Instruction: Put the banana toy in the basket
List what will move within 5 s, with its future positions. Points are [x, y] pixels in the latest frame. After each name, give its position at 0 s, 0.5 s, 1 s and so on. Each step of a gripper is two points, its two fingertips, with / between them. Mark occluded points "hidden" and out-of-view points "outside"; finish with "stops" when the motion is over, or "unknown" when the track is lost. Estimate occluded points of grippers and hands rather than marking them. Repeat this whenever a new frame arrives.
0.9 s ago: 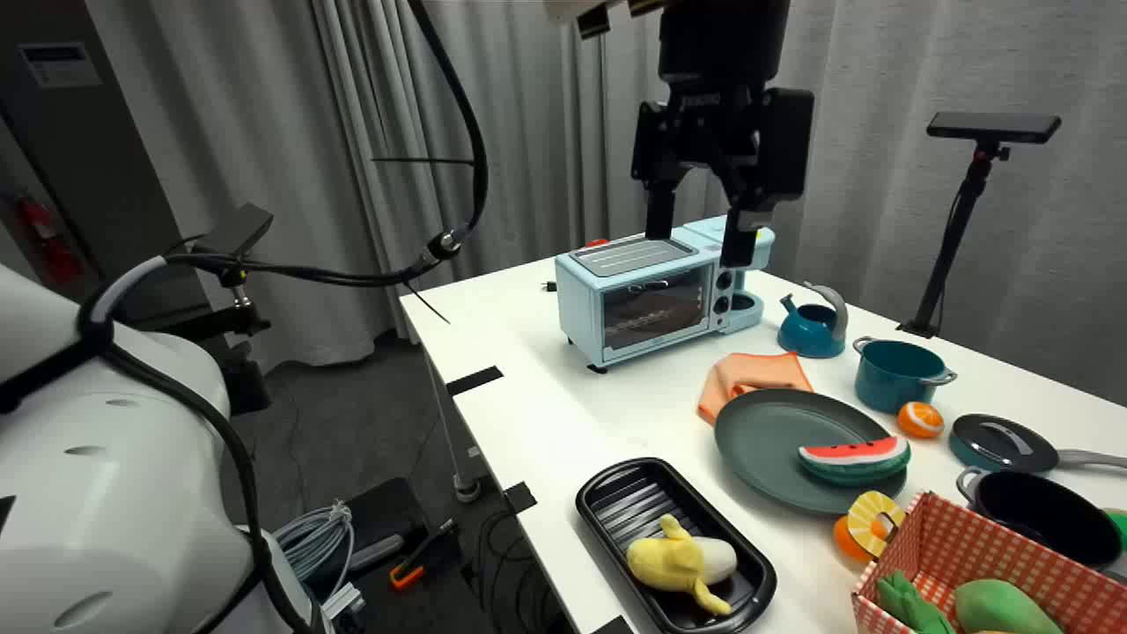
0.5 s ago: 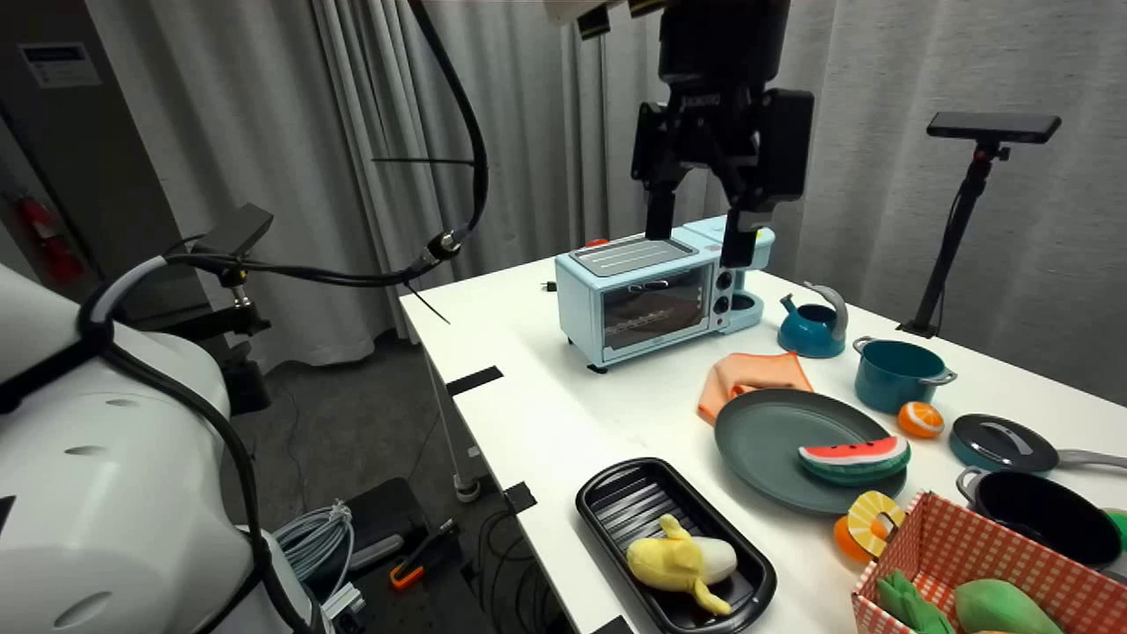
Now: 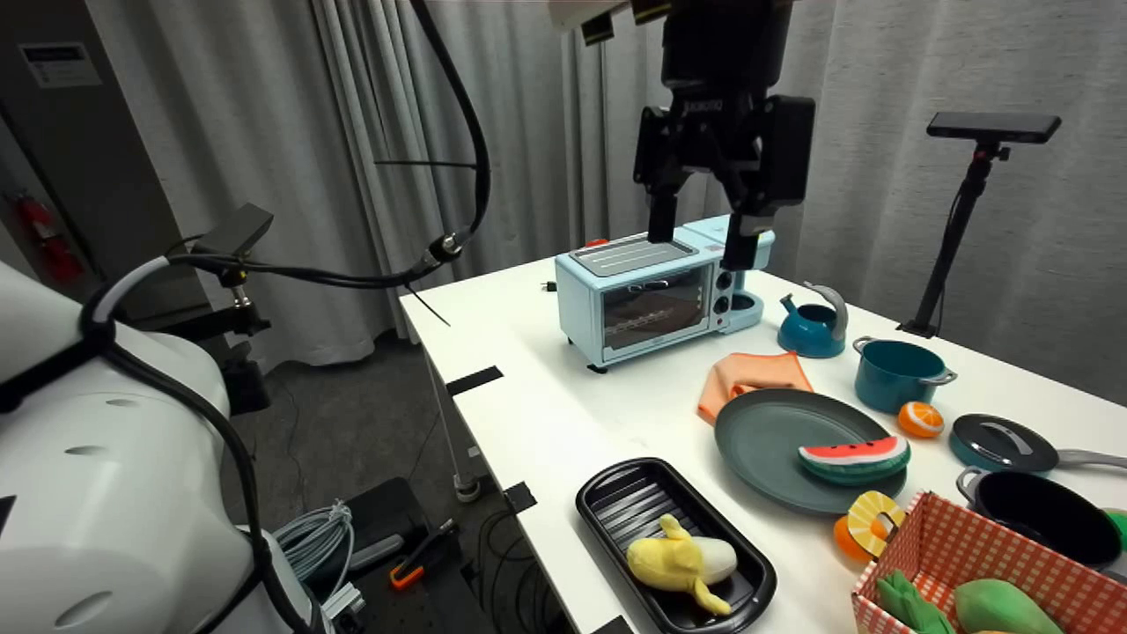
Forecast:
yellow plush banana toy: [680, 564] [680, 564] [680, 564] [680, 564] [680, 564] [693, 557] [721, 515] [795, 419] [906, 395] [1001, 453] [1020, 490]
gripper: [740, 269]/[667, 245] [767, 330]/[698, 299] [754, 430]/[694, 389] [722, 512]/[668, 465] [714, 574]/[663, 521] [707, 588]/[680, 558] [723, 529]/[716, 523] [806, 419]/[798, 414] [921, 394]/[911, 389] [1023, 458]/[1011, 451] [1060, 513]/[1046, 503]

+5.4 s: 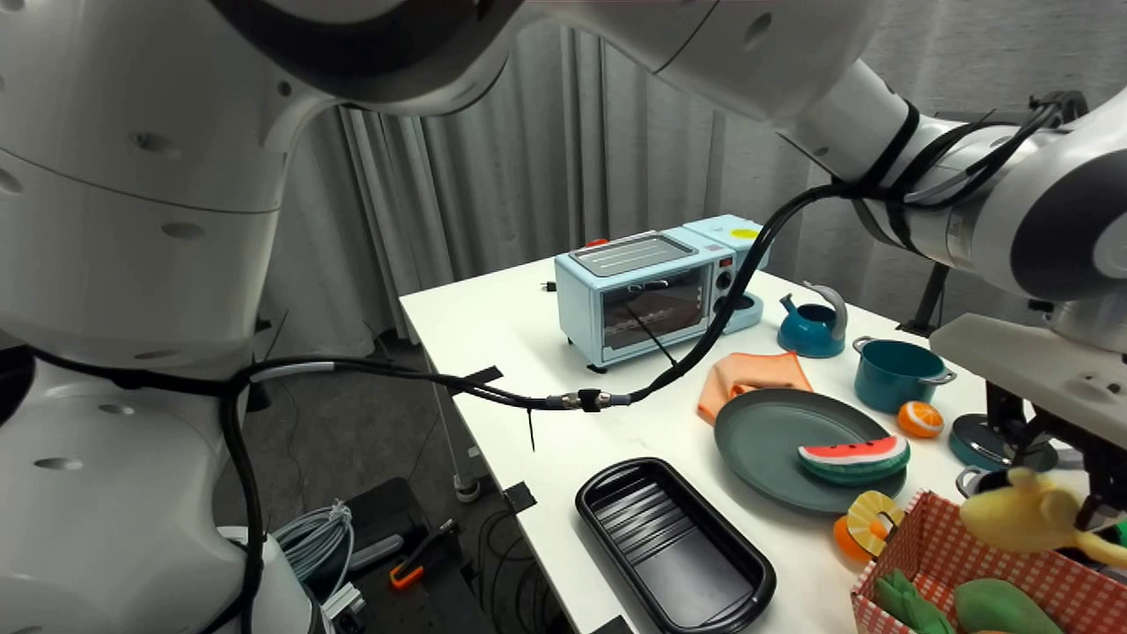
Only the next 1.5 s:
yellow plush banana toy: [1035, 519] [1041, 544] [1046, 568] [1051, 590]
gripper: [1086, 529]/[1024, 488] outside/[1014, 456] outside/[1024, 444] outside/[1026, 443]

